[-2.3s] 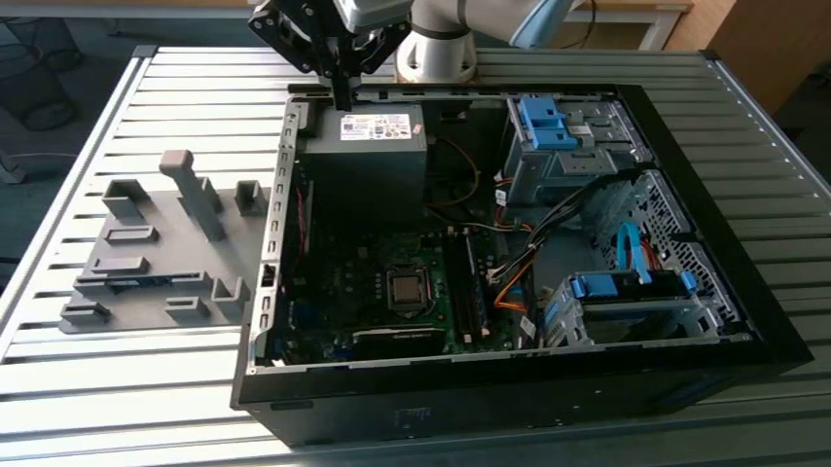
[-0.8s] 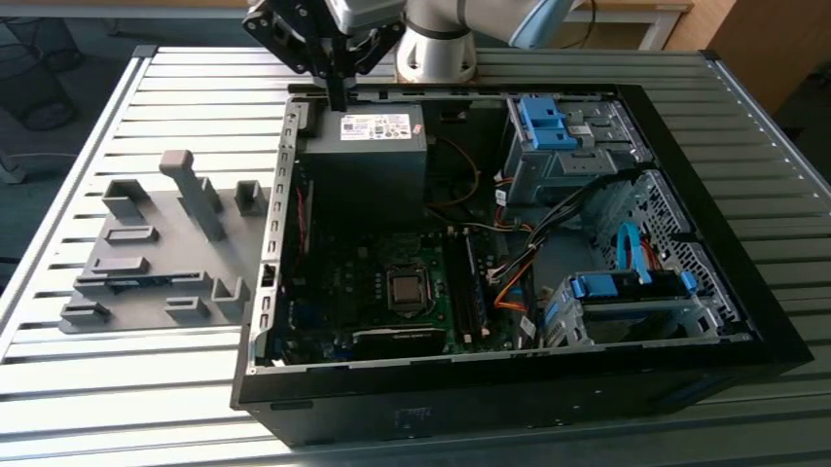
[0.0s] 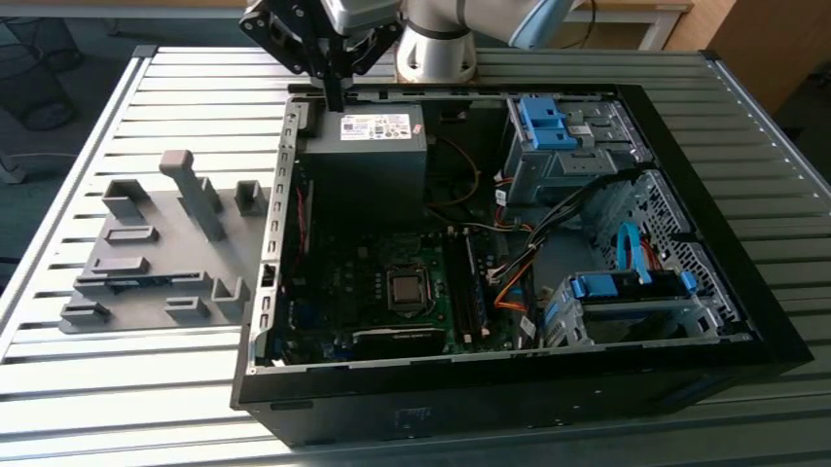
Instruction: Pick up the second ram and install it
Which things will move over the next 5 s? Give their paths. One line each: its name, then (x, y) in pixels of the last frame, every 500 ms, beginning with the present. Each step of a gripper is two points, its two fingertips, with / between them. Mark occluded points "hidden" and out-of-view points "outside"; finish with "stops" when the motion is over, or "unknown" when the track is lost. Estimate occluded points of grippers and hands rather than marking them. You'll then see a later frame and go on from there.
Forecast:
gripper: (340, 110)/(339, 110) (338, 111)/(338, 111) (337, 111)/(336, 111) (335, 111)/(334, 111) (334, 111)/(333, 111) (332, 111)/(332, 111) (330, 111)/(330, 111) (328, 112)/(328, 111) stops

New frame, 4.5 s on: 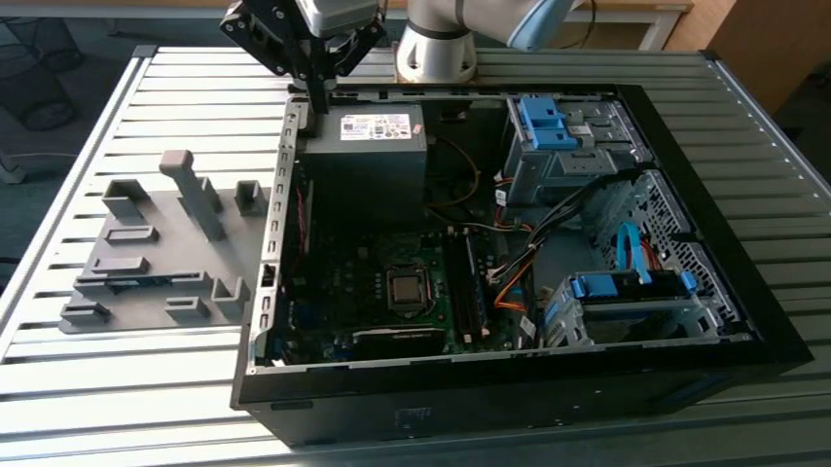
gripper: (325, 112)/(324, 112) (323, 112)/(322, 112) (321, 112)/(320, 112) (319, 112)/(318, 112) (317, 112)/(316, 112) (315, 112)/(314, 112) (311, 113)/(310, 113) (308, 113)/(307, 113) (305, 113)/(304, 113) (302, 113)/(301, 113) (298, 113)/(297, 113)

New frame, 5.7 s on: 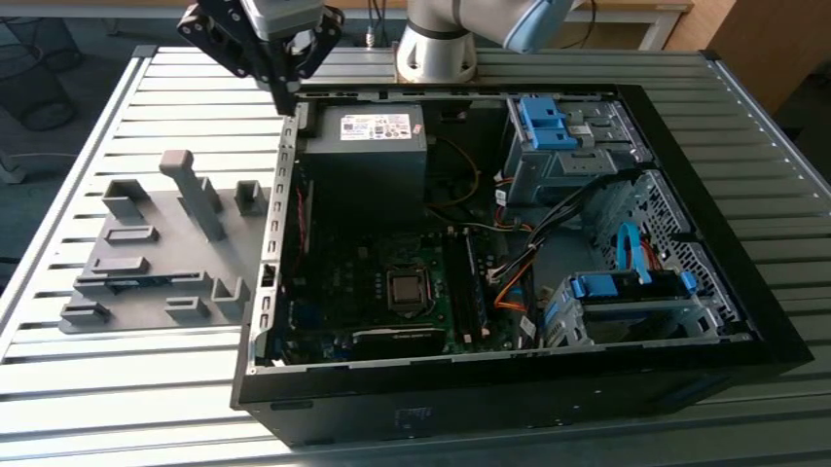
gripper: (291, 114)/(290, 114) (288, 114)/(287, 114) (285, 114)/(285, 114) (282, 114)/(282, 114) (279, 114)/(279, 114) (277, 115)/(276, 115) (274, 115)/(273, 115) (271, 115)/(270, 115) (268, 115)/(267, 115) stops

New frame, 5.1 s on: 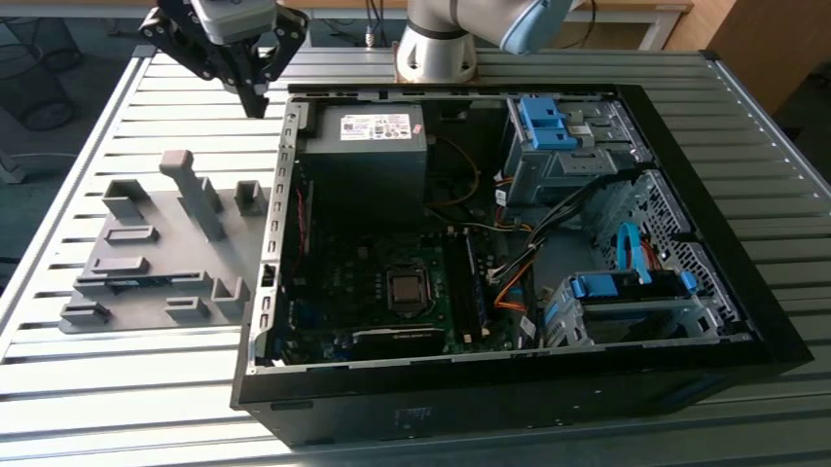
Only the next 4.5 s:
gripper: (261, 116)/(261, 116) (258, 116)/(257, 116) (256, 116)/(255, 116) (253, 117)/(252, 117) (250, 117)/(249, 117) (247, 117)/(246, 117) (243, 118)/(243, 118) (240, 118)/(240, 118) (237, 118)/(236, 118) (233, 119)/(233, 119)

